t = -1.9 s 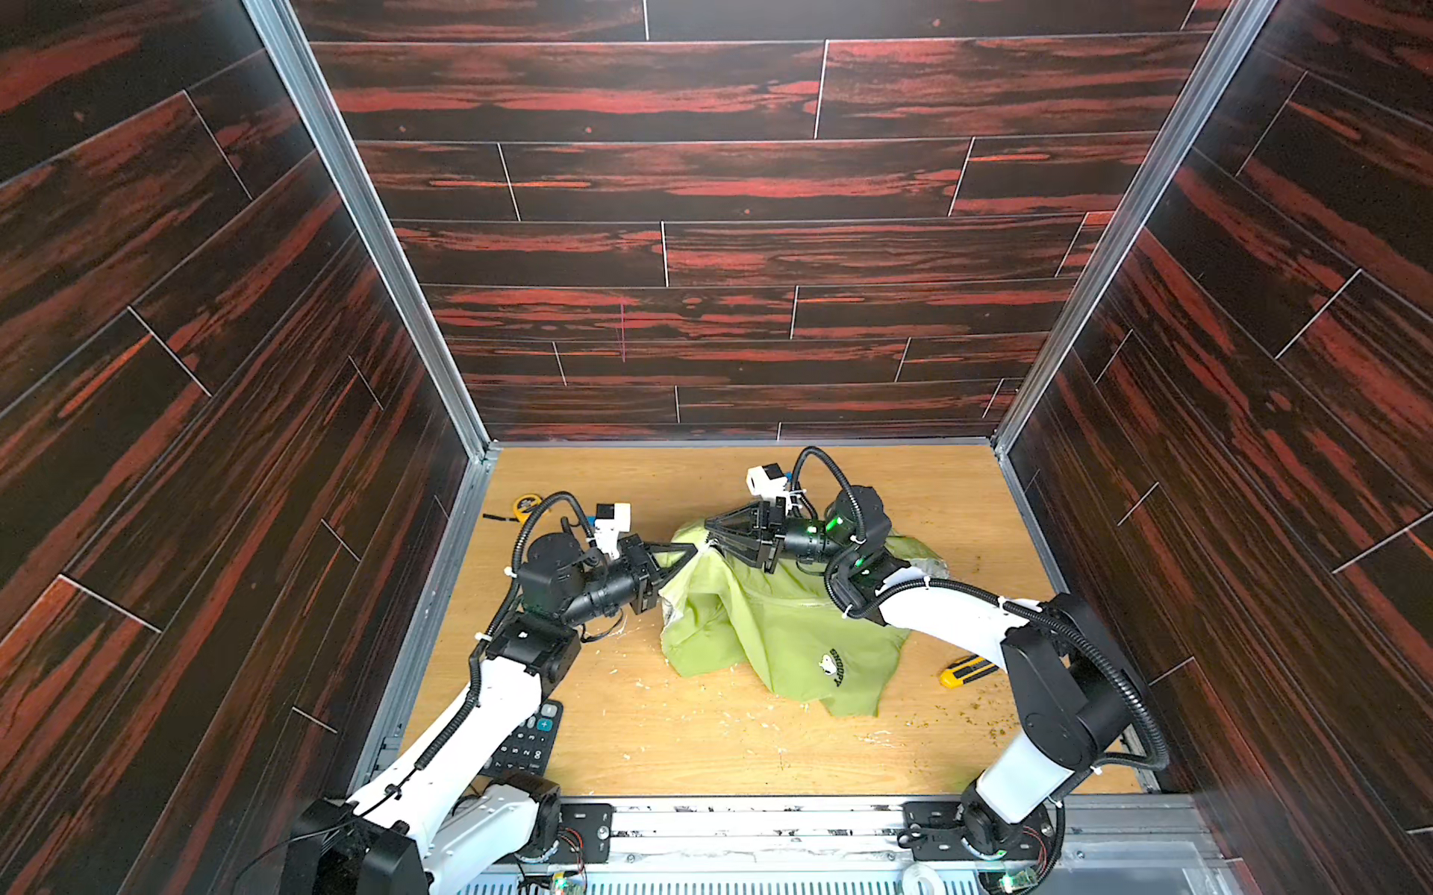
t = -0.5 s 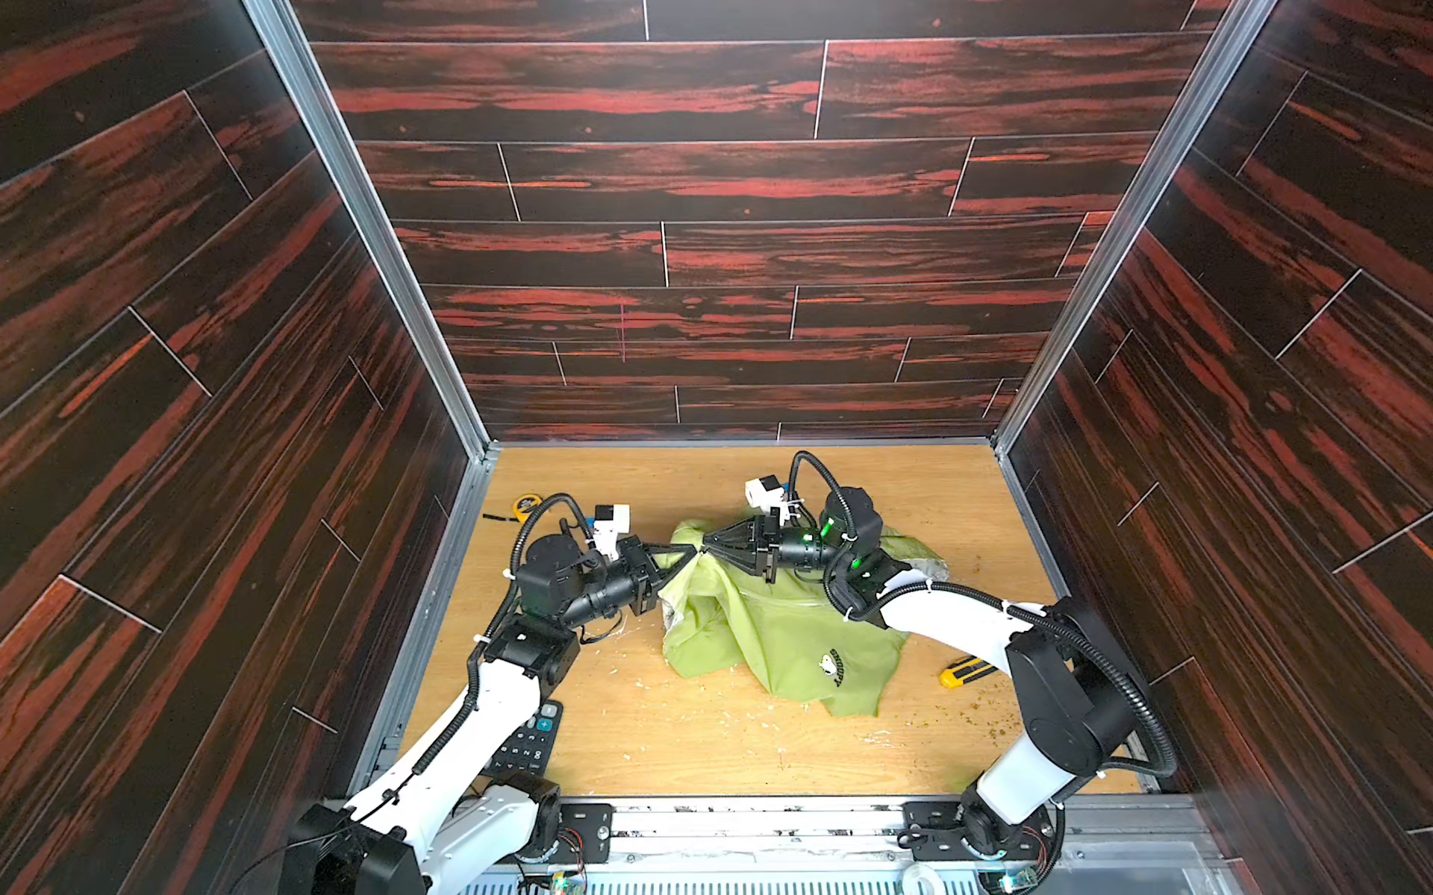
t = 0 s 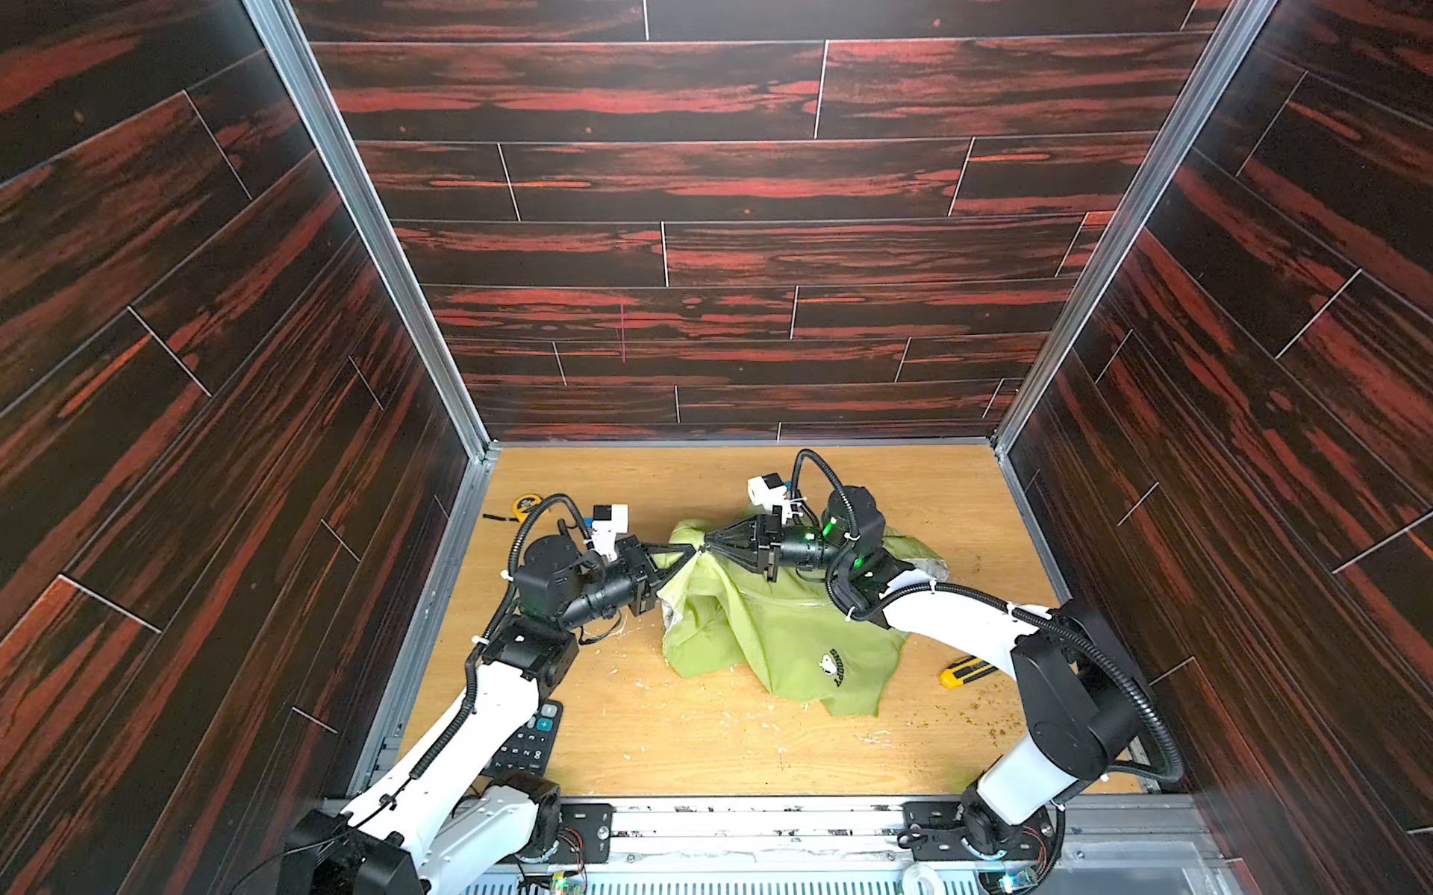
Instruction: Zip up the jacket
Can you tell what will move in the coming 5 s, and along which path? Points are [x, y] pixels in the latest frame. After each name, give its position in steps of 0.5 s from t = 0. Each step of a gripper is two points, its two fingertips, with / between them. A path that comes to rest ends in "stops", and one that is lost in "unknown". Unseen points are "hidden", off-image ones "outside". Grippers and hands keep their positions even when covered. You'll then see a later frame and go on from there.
robot's left gripper: [693, 551]/[693, 550] [692, 550]/[692, 549] [692, 550]/[692, 550] [691, 549]/[692, 548] [693, 556]/[693, 556] [678, 556]/[681, 541] [681, 558]/[686, 539] [677, 551]/[678, 551] [654, 562]/[654, 561] [620, 602]/[622, 601] [597, 624]/[599, 623]
robot's right gripper: [705, 539]/[705, 542] [708, 539]/[708, 539] [709, 539]/[709, 539] [712, 540]/[712, 540] [719, 546]/[719, 546] [726, 529]/[726, 529] [719, 515]/[719, 516] [720, 518]/[720, 518] [740, 529]/[740, 529] [794, 517]/[794, 517] [876, 518]/[876, 518]

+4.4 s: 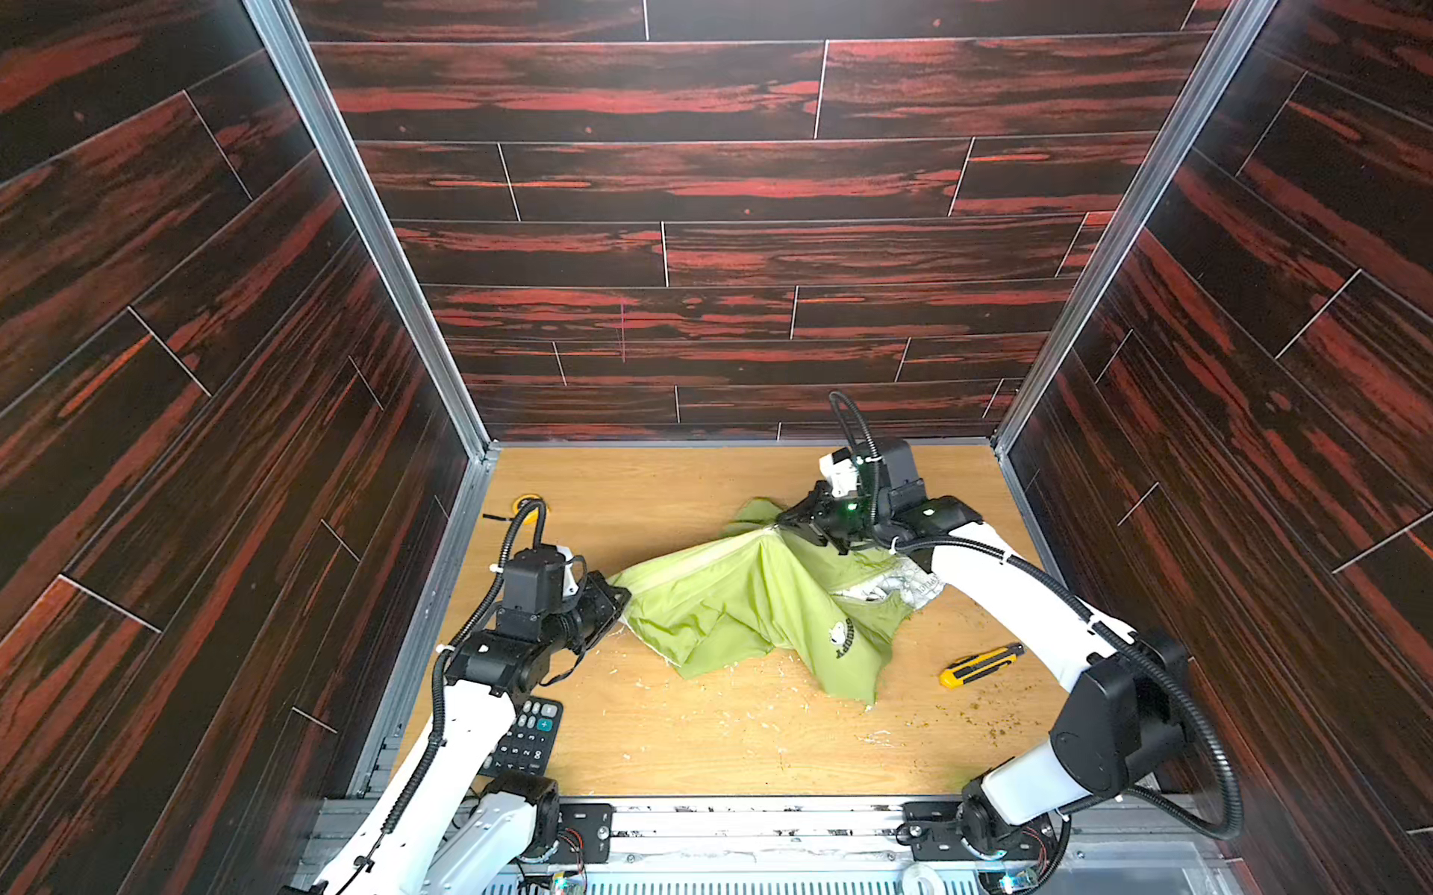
green jacket: [784, 595] [781, 594] [778, 592] [775, 591] [798, 458] [779, 478] [757, 549] [761, 562] stops
robot's left gripper: [626, 595]/[627, 595] [602, 622]/[603, 621] [589, 629]/[590, 628] [590, 598]/[591, 597] [630, 357]/[631, 356] [621, 495]/[622, 495] [575, 604]/[591, 593] [502, 560]/[557, 526] [473, 570]/[531, 540] [499, 607]/[554, 586] [513, 574]/[565, 557]
robot's right gripper: [779, 519]/[779, 519] [858, 518]/[858, 518] [921, 515]/[921, 515] [928, 508]/[928, 508] [965, 314]/[965, 314] [919, 459]/[919, 460] [912, 553]/[916, 558] [958, 502]/[988, 525] [999, 473]/[1054, 498] [950, 576]/[1002, 594] [937, 557]/[989, 568]

